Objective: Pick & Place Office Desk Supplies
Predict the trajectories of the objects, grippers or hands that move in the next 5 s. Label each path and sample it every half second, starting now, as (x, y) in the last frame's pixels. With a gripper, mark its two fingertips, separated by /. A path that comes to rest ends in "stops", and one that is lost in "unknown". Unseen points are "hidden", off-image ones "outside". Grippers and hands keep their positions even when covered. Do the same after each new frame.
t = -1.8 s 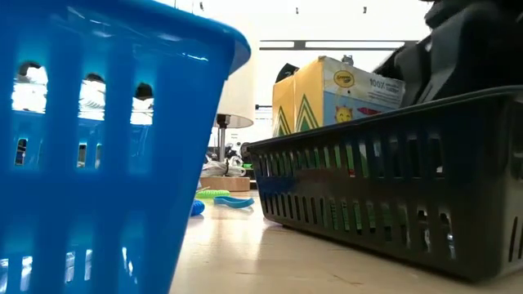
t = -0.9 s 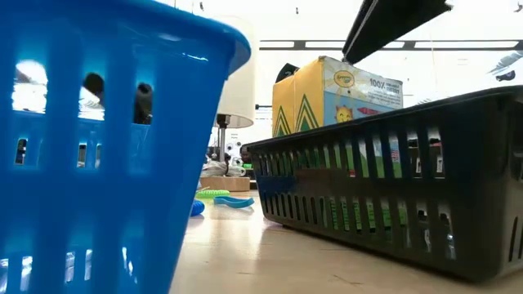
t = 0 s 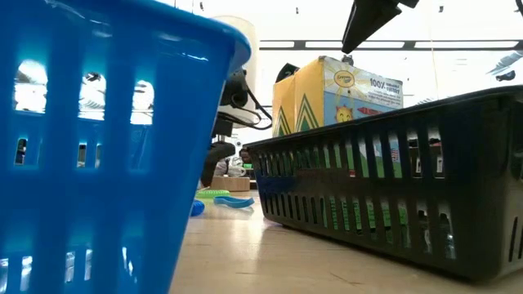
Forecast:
yellow Crayola 24 crayon box: hidden hidden hidden hidden hidden (207, 95) (239, 65) (251, 44) (255, 34) (266, 26) (272, 19)
robot's left gripper: (190, 180)/(204, 188) (186, 183)/(194, 188) (190, 181)/(190, 181) (212, 146)/(212, 146) (207, 112)/(207, 112) (224, 74)/(224, 74) (253, 32)/(253, 32) (268, 10)/(268, 10) outside outside outside
robot's right gripper: (345, 52)/(345, 43) (347, 51)/(347, 43) (347, 51)/(347, 43) (333, 43)/(333, 35) outside outside/(342, 10) (335, 18)/(325, 33) (321, 30)/(310, 47) (289, 27)/(279, 43) (291, 20)/(279, 37) (278, 14)/(267, 29)

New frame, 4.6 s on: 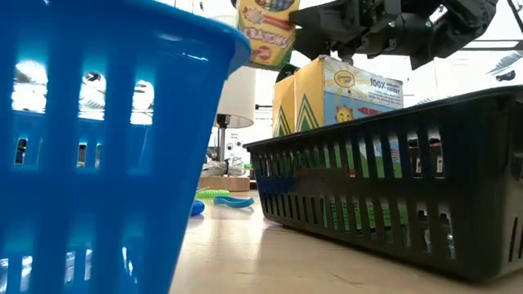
yellow Crayola 24 crayon box: (267, 24) (273, 18) (279, 12) (292, 5) (340, 0) (411, 0) (424, 29) (390, 82) (399, 105) (407, 127) (413, 140)
robot's left gripper: outside outside outside outside (220, 9)/(217, 5) (208, 46)/(204, 43) (204, 37)/(200, 34) (203, 30)/(199, 27) (207, 21)/(203, 17) (207, 19)/(203, 15) (208, 17)/(204, 12)
robot's right gripper: (288, 17)/(276, 35) (278, 14)/(268, 26) (282, 3)/(274, 12) outside/(283, 9) outside outside outside/(402, 14) (404, 100)/(376, 112) (407, 102)/(357, 124) (399, 74)/(348, 103) outside/(380, 33)

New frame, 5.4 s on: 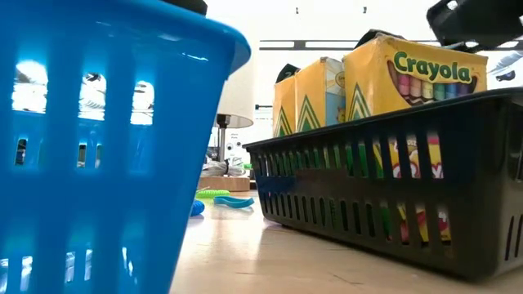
yellow Crayola 24 crayon box: (413, 140) (413, 140) (413, 140) (413, 140) (413, 140) (413, 140) (413, 140) (413, 140) (408, 142) (403, 143) (400, 143)
plastic-wrapped crayon pack: hidden hidden hidden hidden hidden hidden hidden hidden (494, 45) (478, 66) (450, 101)
robot's left gripper: (208, 16)/(204, 12) (207, 14)/(202, 9) (206, 13)/(202, 9) (204, 7)/(199, 2) (203, 5)/(197, 0) (203, 5)/outside (203, 3)/outside outside stops
robot's right gripper: outside/(438, 34) outside outside outside outside outside outside outside outside (400, 24)/(393, 35) (420, 126)/(410, 128)

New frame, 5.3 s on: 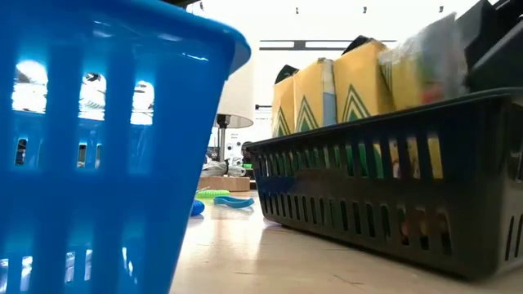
black slotted basket: (392, 176) (392, 176) (392, 176) (395, 174) (393, 171) (388, 158) (376, 133) (363, 107) (358, 84) (371, 84) (400, 100)
yellow crayon box with dark tab: (315, 147) (315, 147) (315, 147) (315, 146) (311, 147) (318, 146) (335, 117) (339, 93) (346, 73) (364, 76) (390, 96)
yellow crayon box with cartoon print: (350, 147) (350, 147) (350, 147) (351, 146) (345, 146) (340, 143) (348, 115) (348, 91) (350, 71) (367, 74) (393, 93)
yellow Crayola 24 crayon box: (399, 143) (402, 141) (404, 140) (405, 139) (402, 138) (384, 134) (375, 109) (366, 86) (359, 67) (371, 71) (398, 90)
plastic-wrapped crayon pack: (433, 123) (431, 185) (430, 194) (432, 191) (426, 183) (413, 162) (396, 136) (375, 108) (363, 84) (375, 83) (404, 99)
robot's right gripper: (462, 93)/(410, 116) outside/(495, 62) outside outside/(505, 136) outside/(465, 195) (472, 178)/(470, 178) (416, 131)/(416, 131) (398, 115)/(398, 115) (372, 73)/(372, 73) (389, 77)/(389, 77) (419, 93)/(418, 93)

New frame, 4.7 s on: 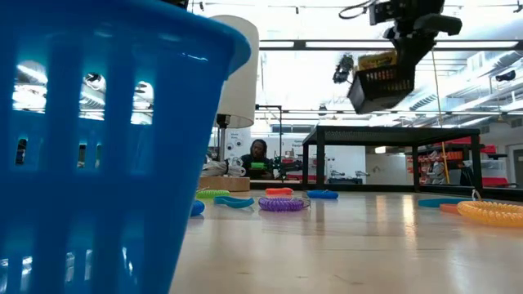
black slotted basket: (381, 90) (413, 107) (420, 108) (425, 109) (427, 112) (429, 114) stops
yellow crayon box with dark tab: (374, 83) (401, 104) (409, 104) (413, 106) (416, 107) stops
yellow crayon box with cartoon print: (377, 82) (404, 101) (412, 102) (417, 103) (419, 105) (421, 107) stops
yellow Crayola 24 crayon box: (381, 78) (410, 97) (417, 98) (421, 100) (424, 103) (426, 105) stops
plastic-wrapped crayon pack: (385, 88) (417, 106) (424, 107) (429, 109) (431, 112) (433, 115) stops
robot's right gripper: (399, 81)/(399, 81) (432, 99)/(432, 99) (448, 101)/(448, 101) (450, 111)/(450, 111) (451, 119)/(451, 119) (458, 121)/(455, 120) (458, 121)/(453, 120) (459, 121)/(452, 119) (460, 118)/(451, 116) (449, 103)/(440, 102) (415, 81)/(405, 86)

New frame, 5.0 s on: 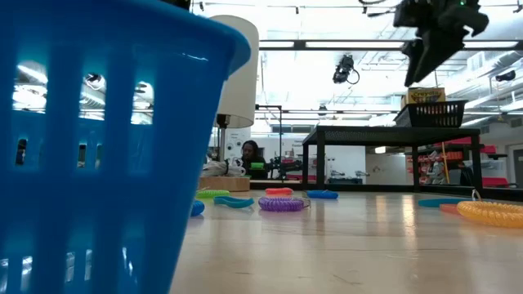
blue slotted basket: (86, 151) (86, 151) (86, 151) (86, 151) (86, 151) (98, 148) (156, 131) (215, 115) (269, 102) (308, 101) (339, 100)
robot's left gripper: outside outside (204, 45)/(200, 42) (209, 56)/(207, 54) (219, 43)/(217, 40) (220, 35)/(220, 32) (219, 22)/(218, 19) (219, 21)/(218, 18) (218, 19)/(218, 16) (218, 17)/(217, 14) (214, 11)/(213, 7)
robot's right gripper: (415, 81)/(405, 86) (363, 83)/(343, 90) (324, 170)/(301, 166) (303, 35)/(282, 50) outside (151, 31)/(150, 32) (161, 49)/(161, 49) (273, 180)/(273, 180) (278, 120)/(278, 120) (327, 133)/(327, 133) (385, 179)/(385, 179)

